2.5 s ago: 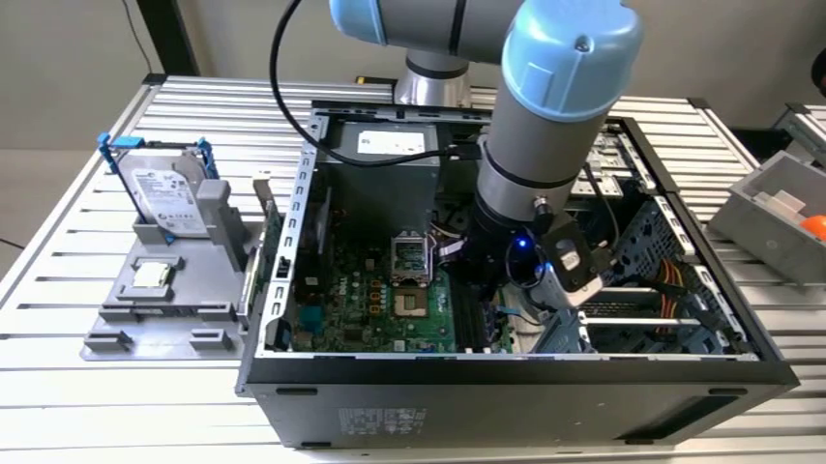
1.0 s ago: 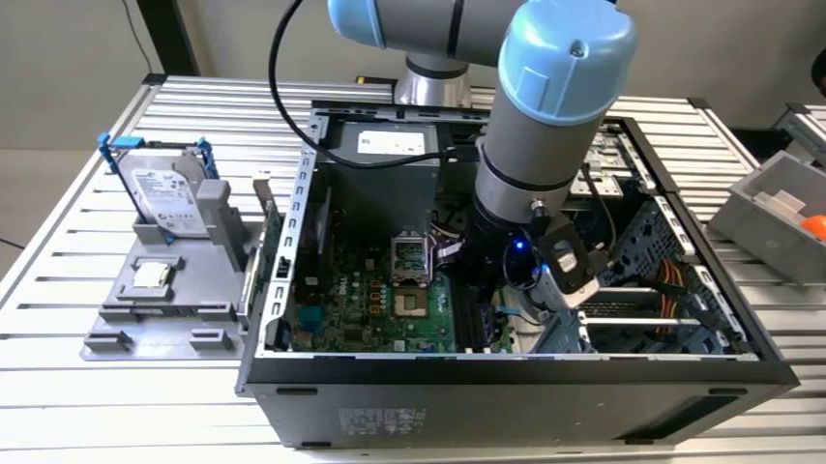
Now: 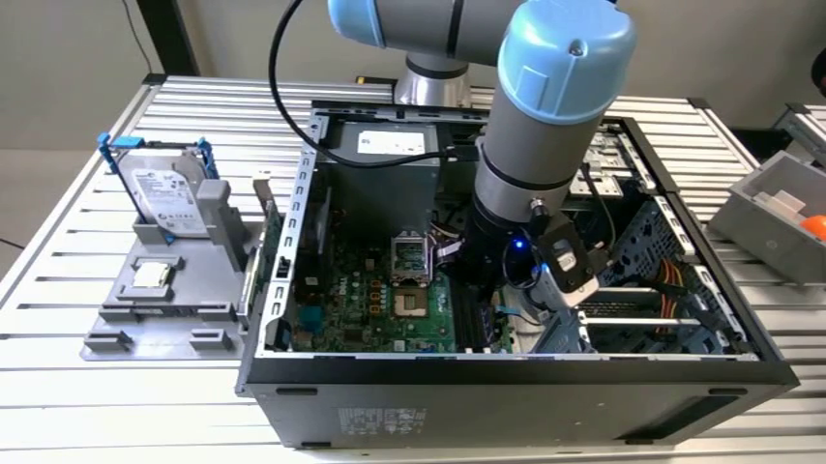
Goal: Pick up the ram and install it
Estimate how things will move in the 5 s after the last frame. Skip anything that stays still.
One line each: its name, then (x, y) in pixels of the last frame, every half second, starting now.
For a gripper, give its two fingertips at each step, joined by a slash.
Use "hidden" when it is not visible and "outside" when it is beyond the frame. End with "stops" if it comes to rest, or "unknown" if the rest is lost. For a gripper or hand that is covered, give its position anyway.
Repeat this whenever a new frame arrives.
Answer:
gripper: (483, 295)/(483, 295) (483, 295)/(483, 295) (483, 293)/(483, 293) (483, 292)/(483, 292) (482, 292)/(482, 292) (481, 292)/(481, 292) (481, 293)/(481, 293) (480, 295)/(480, 295) (480, 295)/(480, 295) (480, 295)/(480, 295) (517, 289)/(446, 290)

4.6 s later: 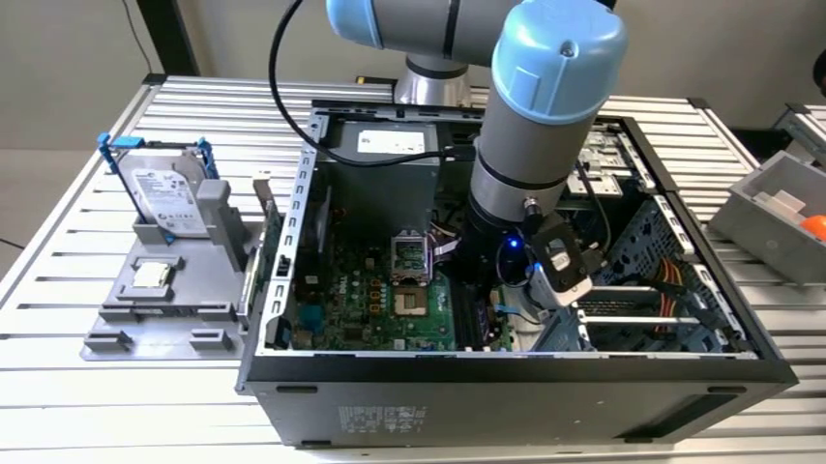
gripper: (480, 295)/(480, 295) (517, 289)/(446, 290) (518, 288)/(447, 289) (521, 280)/(448, 281) (525, 273)/(450, 274) (506, 275)/(468, 276) (486, 279)/(486, 279) stops

